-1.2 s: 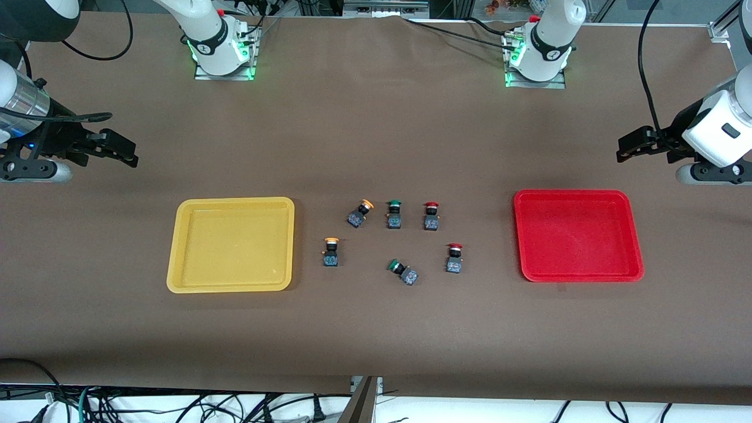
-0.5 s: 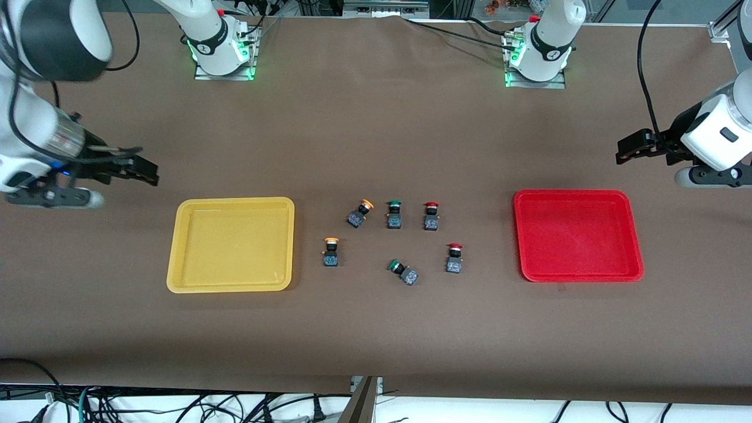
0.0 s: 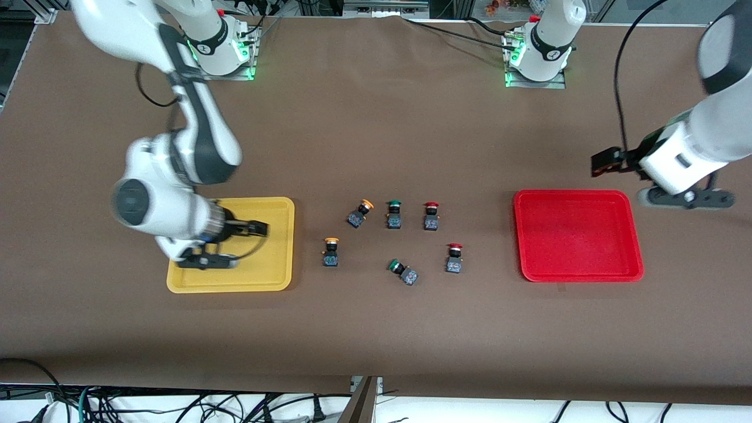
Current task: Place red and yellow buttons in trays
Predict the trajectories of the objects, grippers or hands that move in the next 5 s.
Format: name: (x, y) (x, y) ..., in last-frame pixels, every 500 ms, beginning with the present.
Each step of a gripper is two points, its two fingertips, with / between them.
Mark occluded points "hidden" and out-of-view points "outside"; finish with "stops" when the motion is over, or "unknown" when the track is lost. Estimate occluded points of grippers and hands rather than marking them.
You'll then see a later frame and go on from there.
yellow push button: (331, 251) (331, 251) (331, 251) (311, 251) (229, 248) (227, 244) (226, 244) (226, 244) (226, 244) (226, 244) hidden
yellow push button: (360, 214) (360, 214) (360, 214) (360, 214) (360, 214) (360, 214) (360, 214) (360, 214) (342, 216) (292, 222) (276, 228)
red push button: (454, 258) (454, 258) (454, 258) (454, 258) hidden hidden hidden (578, 226) hidden (578, 227) (578, 227)
robot's left gripper: (594, 172)/(638, 175) (514, 221)/(553, 221) (459, 256)/(494, 255) (443, 267)/(475, 268) (439, 263)/(459, 265) (483, 262)/(497, 264) (558, 243)/(573, 249) (572, 227)/(585, 232) (513, 234)/(542, 244) (446, 233)/(476, 241) (418, 229)/(447, 236)
robot's right gripper: (231, 233)/(263, 233) (293, 248)/(323, 249) (323, 255)/(349, 256) (307, 254)/(321, 255) (223, 251)/(237, 250) (231, 234)/(257, 236) (318, 213)/(340, 224) (348, 210)/(367, 222) (347, 214)/(359, 220) (277, 223)/(291, 227) (257, 221)/(284, 230)

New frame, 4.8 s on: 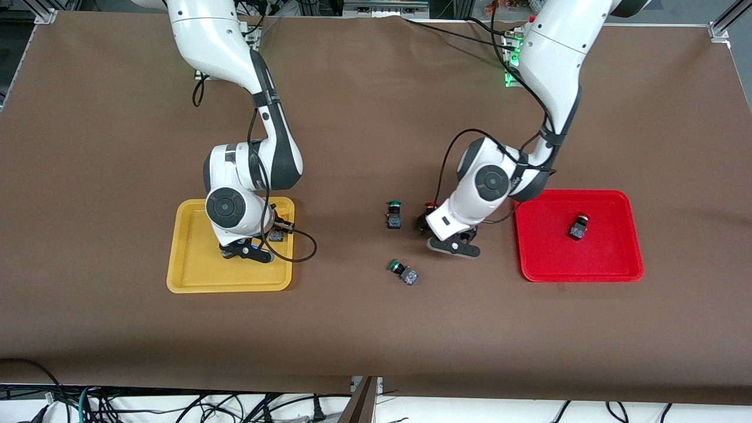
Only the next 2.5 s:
red push button: (431, 216) hidden hidden hidden hidden (546, 229)
robot's left gripper: (423, 231)/(452, 239) (414, 224)/(433, 228) (455, 239)/(469, 243) (538, 241)/(552, 247) (537, 230)/(560, 237) (576, 217)/(617, 226)
robot's right gripper: (265, 220)/(285, 227) (238, 218)/(270, 229) (192, 180)/(229, 187) (135, 147)/(176, 151) (130, 149)/(170, 151) (118, 151)/(159, 152)

